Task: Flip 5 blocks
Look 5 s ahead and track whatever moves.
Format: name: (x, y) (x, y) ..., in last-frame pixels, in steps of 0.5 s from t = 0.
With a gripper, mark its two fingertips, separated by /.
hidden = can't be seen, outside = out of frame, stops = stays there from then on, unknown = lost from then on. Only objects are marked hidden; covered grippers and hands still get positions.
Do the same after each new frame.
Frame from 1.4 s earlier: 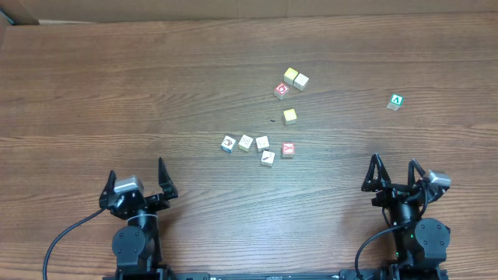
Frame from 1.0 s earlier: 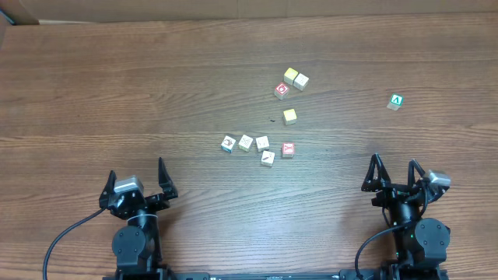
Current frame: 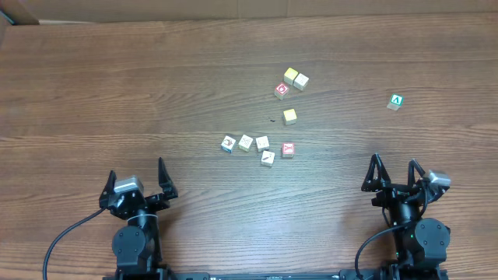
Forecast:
red letter block: (288, 150) (288, 150) (288, 150) (288, 150) (288, 150) (288, 150) (288, 150) (288, 150) (289, 150) (290, 150) (291, 167)
robot's left gripper: (113, 173)/(154, 161) (113, 173)/(153, 161) (133, 166)/(173, 162) (134, 136)/(174, 132) (150, 126)/(187, 121) stops
robot's right gripper: (376, 155)/(411, 162) (376, 155)/(411, 162) (360, 158)/(391, 156) (345, 117)/(372, 130) (294, 142)/(326, 152) (281, 134)/(314, 138) (283, 138)/(316, 143) (287, 148)/(316, 152) (281, 149)/(304, 153) (290, 150)/(301, 153) (293, 154)/(302, 156)

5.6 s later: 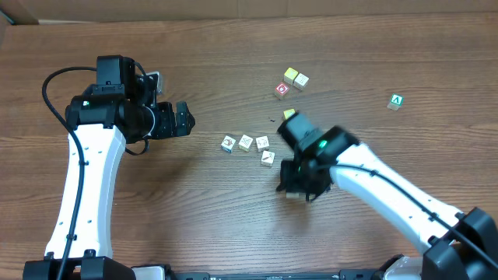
red letter block: (293, 191) (298, 202) (302, 214) (305, 222) stops
robot's left gripper: (152, 128)/(189, 122) (152, 129)/(189, 123) (152, 131)/(189, 125) (152, 132)/(189, 126) (152, 132)/(189, 126) (189, 131)/(218, 135) (254, 156)/(273, 168) (263, 153)/(275, 159) (263, 160)/(268, 162) (260, 170)/(264, 171) (281, 221)/(285, 222)
robot's right gripper: (289, 190)/(298, 191) (304, 221)/(314, 223) (303, 221)/(313, 224) (301, 220)/(314, 224) (292, 201)/(309, 204) (305, 156)/(323, 164) (336, 147)/(354, 157) (334, 147)/(352, 157) stops

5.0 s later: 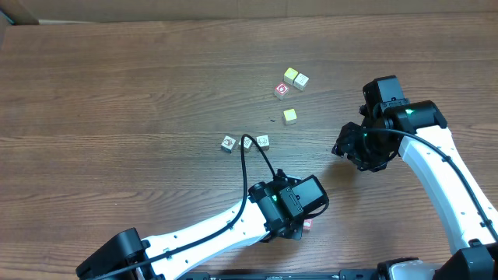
robot's left gripper: (281, 221)/(285, 222) (287, 219)/(290, 219) (287, 220)/(290, 221) (284, 217)/(293, 218) (282, 217)/(295, 218) (279, 211)/(292, 212) (276, 203)/(292, 205) (255, 201)/(256, 201) (278, 215)/(278, 215) (281, 225)/(281, 225) (276, 214)/(276, 215)

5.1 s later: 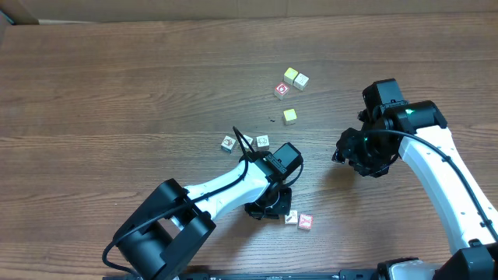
robot's left gripper: (276, 214)/(276, 214) (279, 213)/(279, 213) (283, 213)/(283, 213) (285, 218)/(285, 218) (245, 159)/(281, 162) (227, 129)/(248, 132) (215, 142)/(233, 147) (220, 144)/(231, 148) (223, 140)/(226, 140) (215, 145)/(218, 146) (249, 207)/(252, 208)

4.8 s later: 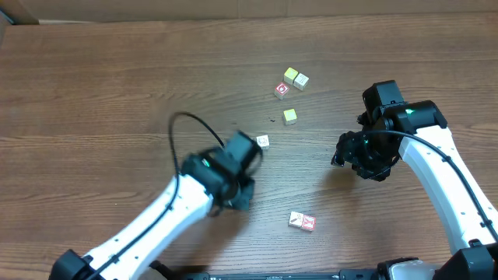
robot's left gripper: (235, 194)/(238, 195) (268, 205)/(271, 206) (275, 219)/(278, 219) (271, 218)/(284, 222) (273, 217)/(284, 220) (272, 213)/(285, 216) (253, 200)/(253, 200) (263, 204)/(263, 204) (273, 216)/(273, 216) (273, 216)/(273, 216) (249, 160)/(271, 163)

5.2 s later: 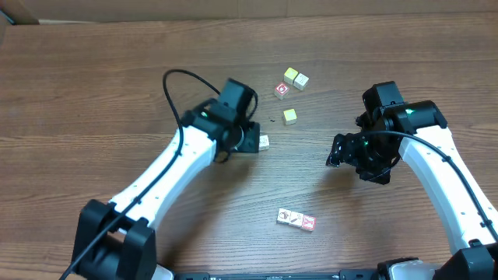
robot's left gripper: (235, 139)/(256, 140) (237, 145)/(253, 148) (241, 141)/(248, 143) (238, 145)/(240, 145) (243, 181)/(245, 181) (268, 203)/(271, 204) (267, 206)/(269, 207) (266, 210)/(268, 210) (257, 214)/(268, 217) (257, 213)/(269, 216) (259, 197)/(259, 197)

